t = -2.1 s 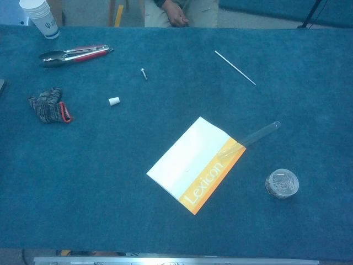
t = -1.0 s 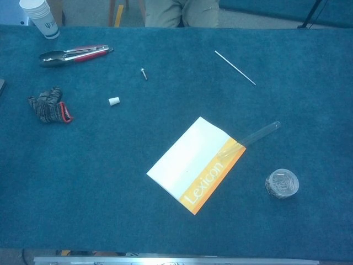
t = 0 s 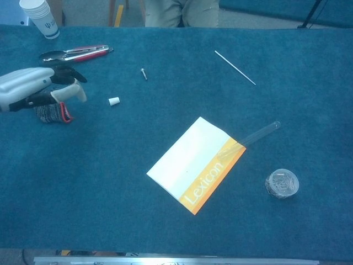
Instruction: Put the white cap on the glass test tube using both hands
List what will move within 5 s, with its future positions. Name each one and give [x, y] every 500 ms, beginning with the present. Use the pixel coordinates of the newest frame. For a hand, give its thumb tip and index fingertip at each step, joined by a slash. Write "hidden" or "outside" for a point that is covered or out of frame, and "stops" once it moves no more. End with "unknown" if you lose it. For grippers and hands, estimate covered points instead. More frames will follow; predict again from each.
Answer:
left robot hand: [81, 87]/[85, 100] [96, 92]/[99, 98] [96, 99]/[99, 98] [103, 105]/[104, 102] [109, 106]/[109, 104] [115, 105]/[113, 103] [121, 102]/[120, 101] [123, 100]/[123, 98] [122, 97]/[122, 96] [114, 83]/[116, 75] [83, 67]/[85, 43]
human hand on the left: outside [172, 16]/[175, 21] [175, 13]/[177, 18] [175, 11]/[178, 16] outside [166, 17]/[161, 18] [161, 20]/[156, 20] [158, 21]/[153, 21] [156, 22]/[151, 22] stops

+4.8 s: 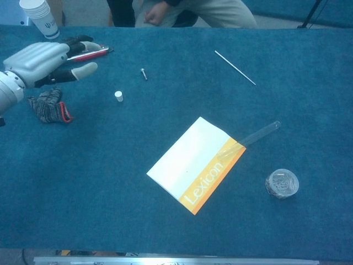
glass test tube: [249, 140] [249, 140] [249, 140] [249, 140] [249, 140] [249, 140] [249, 140] [249, 140] [249, 139] [250, 133] [264, 106]
left robot hand: [97, 66]/[101, 49] [63, 70]/[61, 34] [52, 82]/[51, 42] [37, 79]/[38, 44] [26, 74]/[33, 47] [23, 74]/[31, 48] [23, 75]/[32, 50] [21, 74]/[30, 50] [20, 73]/[28, 49] [18, 71]/[26, 47] [29, 72]/[36, 47]
right robot hand: outside [343, 78]/[334, 44] [301, 97]/[291, 76] [265, 124]/[255, 110] [252, 142]/[243, 129] [248, 147]/[240, 135] [249, 148]/[242, 137] [249, 146]/[244, 136] [248, 145]/[245, 136] [249, 138]/[248, 128] [261, 112]/[262, 101]

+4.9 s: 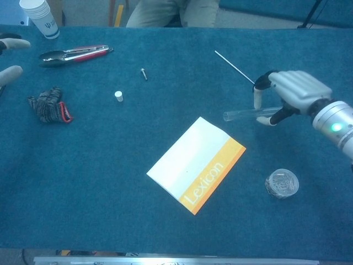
glass test tube: [260, 113] [282, 79] [301, 70] [318, 62] [321, 62] [323, 63] stops
left robot hand: [21, 69]/[30, 45] [57, 82]/[61, 55] [84, 95]/[93, 69] [109, 104]/[121, 80] [119, 102]/[128, 85] [122, 102]/[128, 90] [122, 101]/[127, 92] [121, 100]/[126, 92] [120, 99]/[124, 92] stops
right robot hand: [257, 119]/[257, 108] [278, 87]/[280, 74] [296, 77]/[299, 64] [312, 69]/[316, 56] [315, 70]/[320, 56] [318, 71]/[323, 57] [318, 71]/[323, 58] [318, 71]/[323, 58] [317, 70]/[322, 58] [318, 70]/[323, 57] [319, 70]/[324, 56]
human hand on the right: outside outside outside outside outside outside outside outside outside [196, 12]/[199, 17] [188, 11]/[189, 19]

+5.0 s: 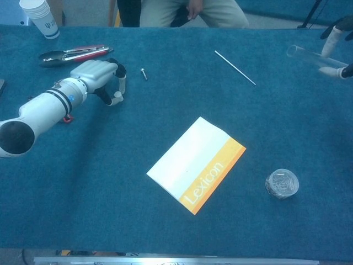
white cap: [119, 96] [120, 88] [105, 72] [94, 57] [92, 45] [92, 31] [95, 26] [99, 27] [107, 29] [120, 34] [125, 28]
glass test tube: [325, 62] [325, 62] [304, 68] [277, 66] [253, 68] [232, 77] [212, 75] [197, 71] [183, 67] [172, 69] [165, 69]
left robot hand: [120, 99]/[122, 93] [120, 91]/[122, 84] [105, 74]/[108, 67] [93, 58]/[96, 51] [91, 46]/[94, 39] [91, 32]/[95, 25] [94, 28]/[98, 20] [98, 28]/[102, 21] [105, 31]/[109, 23] [119, 34]/[123, 26] [124, 29]/[127, 22]
right robot hand: [319, 70]/[324, 56] [319, 70]/[324, 57] [299, 76]/[303, 63] [274, 76]/[279, 63] [251, 77]/[255, 66] [230, 85]/[234, 74] [210, 83]/[214, 72] [195, 79]/[199, 68] [180, 75]/[184, 65] [169, 76]/[174, 67] [162, 76]/[167, 67]
human hand on the left: outside [130, 25]/[125, 27] [156, 4]/[154, 8] outside outside [143, 24]/[136, 26] [158, 25]/[152, 27] [163, 25]/[158, 27] [165, 24]/[161, 26] [168, 22]/[166, 26] [169, 22]/[167, 26]
human hand on the right: [188, 11]/[189, 19] [166, 11]/[170, 14] [154, 17]/[157, 23] [199, 17]/[204, 22] [196, 18]/[202, 22] [180, 10]/[184, 13] [190, 10]/[192, 13] outside outside outside outside

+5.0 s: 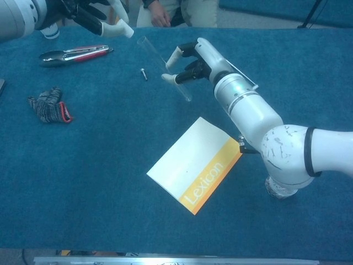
white cap: [125, 28] [129, 30] [130, 35] [129, 39] [128, 39] [128, 42] [128, 46] [128, 47] [129, 48] [138, 57] [152, 81]
glass test tube: [165, 69] [160, 71] [157, 74] [156, 77] [156, 78] [156, 78] [156, 78] [156, 78] [163, 77] [179, 75] [195, 88]
left robot hand: [124, 29]/[127, 22] [127, 32]/[132, 24] [129, 36]/[134, 29] [128, 40]/[133, 33] [126, 40]/[132, 33] [126, 43]/[132, 36] [127, 47]/[132, 40] [128, 49]/[134, 42] [113, 39]/[122, 24] [90, 32]/[100, 11] [61, 25]/[68, 3]
right robot hand: [162, 76]/[167, 67] [157, 78]/[163, 70] [154, 82]/[159, 74] [152, 85]/[157, 77] [153, 86]/[158, 78] [153, 85]/[158, 77] [152, 84]/[157, 76] [152, 84]/[157, 76] [159, 83]/[163, 74] [175, 81]/[178, 72] [190, 93]/[192, 84]
human hand on the left: [169, 22]/[167, 26] [168, 22]/[167, 26] [169, 22]/[167, 26] [169, 22]/[167, 26] [176, 15]/[174, 18] [186, 4]/[183, 7] outside outside outside outside outside

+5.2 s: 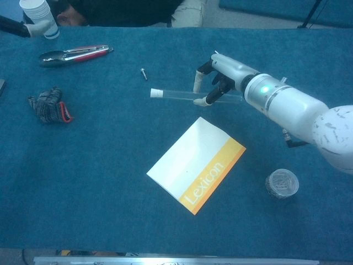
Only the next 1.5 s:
white cap: [157, 93] [157, 117] [158, 111] [156, 106]
glass test tube: [200, 97] [192, 112] [191, 102] [189, 97]
left robot hand: [50, 23]/[55, 0] [37, 23]/[42, 0] [36, 23]/[41, 0] [19, 21]/[22, 0]
right robot hand: [194, 102]/[196, 93] [190, 117]/[190, 108] [194, 102]/[185, 87] [254, 68]/[245, 48]

